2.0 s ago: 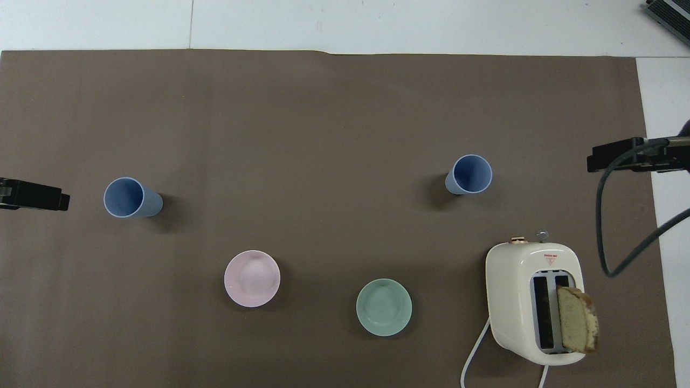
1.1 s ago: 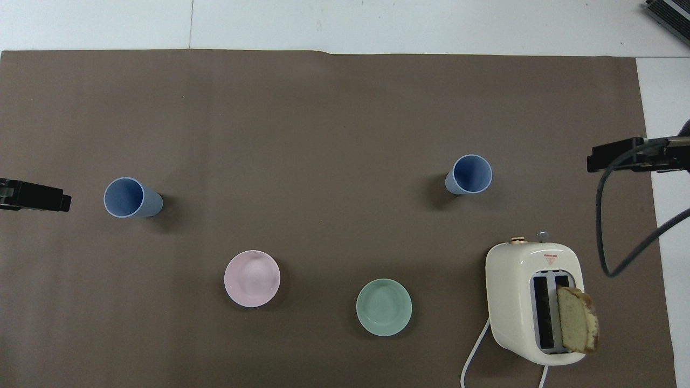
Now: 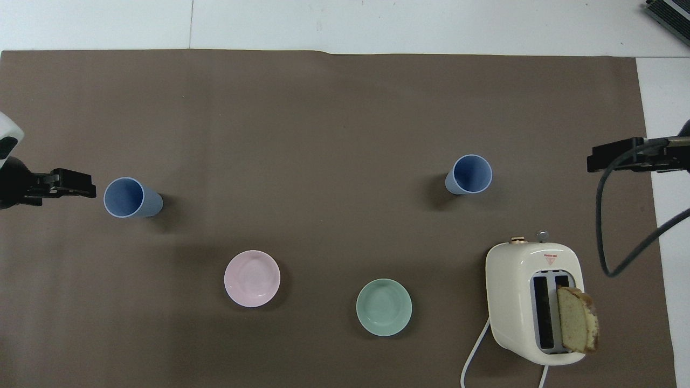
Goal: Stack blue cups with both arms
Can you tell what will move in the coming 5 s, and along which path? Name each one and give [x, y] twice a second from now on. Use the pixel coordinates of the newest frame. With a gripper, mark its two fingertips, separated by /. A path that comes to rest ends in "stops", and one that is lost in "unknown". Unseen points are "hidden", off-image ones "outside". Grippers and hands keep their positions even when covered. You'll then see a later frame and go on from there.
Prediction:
blue cup: [133, 198] [133, 198] [133, 198] [130, 194] [133, 170] [219, 162] [301, 175] [317, 181] [324, 187] stops
robot's left gripper: [88, 191]/[36, 198] [111, 189]/[67, 202] [125, 195]/[85, 208] [115, 201]/[109, 203] [94, 172]/[92, 173] [195, 168]/[194, 168] [292, 184]/[291, 185] [303, 188]/[302, 188] [310, 192]/[306, 193] [305, 173]/[275, 185] [229, 151]/[184, 166]
robot's right gripper: [661, 165]/[595, 165] [661, 165]/[595, 165] [661, 165]/[595, 165] [661, 165]/[595, 165] [661, 165]/[595, 165] [661, 165]/[595, 165] [661, 165]/[595, 165] [661, 165]/[595, 165] [661, 165]/[595, 165] [660, 165]/[594, 165] [622, 161]/[563, 161]

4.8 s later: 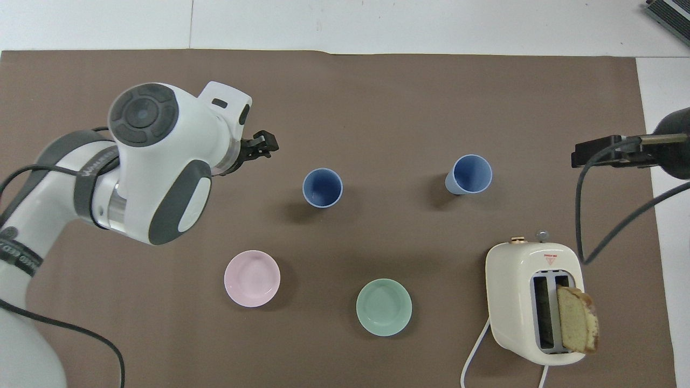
blue cup: [468, 176] [468, 176] [468, 176] [468, 176] [467, 173] [462, 169] [453, 158] [406, 151] [351, 165] [323, 184] [324, 177]
robot's left gripper: [266, 152]/[225, 169] [194, 160]/[145, 169] [148, 176]/[94, 177] [83, 186]/[19, 184] [68, 194]/[2, 191] [61, 197]/outside [57, 197]/outside [58, 197]/outside [60, 198]/outside [57, 197]/outside [55, 198]/outside
robot's right gripper: [645, 162]/[581, 162] [587, 161]/[535, 162] [525, 157]/[483, 159] [513, 163]/[473, 165] [501, 165]/[478, 168] [484, 164]/[481, 165] [476, 155]/[474, 156] [431, 149]/[428, 149] [375, 163]/[373, 163] [346, 183]/[343, 184] [347, 175]/[345, 175]

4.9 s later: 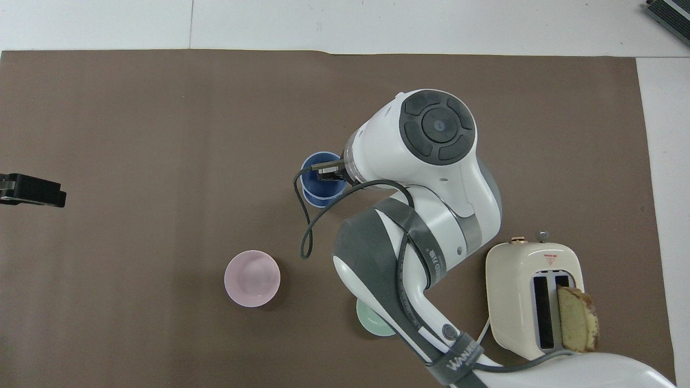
robot's right gripper: [348, 175]/[346, 175] [348, 177]/[346, 177] [350, 180]/[347, 180] [344, 182]/[342, 182] [348, 183]/[340, 184] [370, 176]/[329, 180] [413, 157]/[368, 159] [482, 143]/[431, 144] [543, 141]/[486, 141] [614, 136]/[553, 137] [619, 142]/[557, 144]

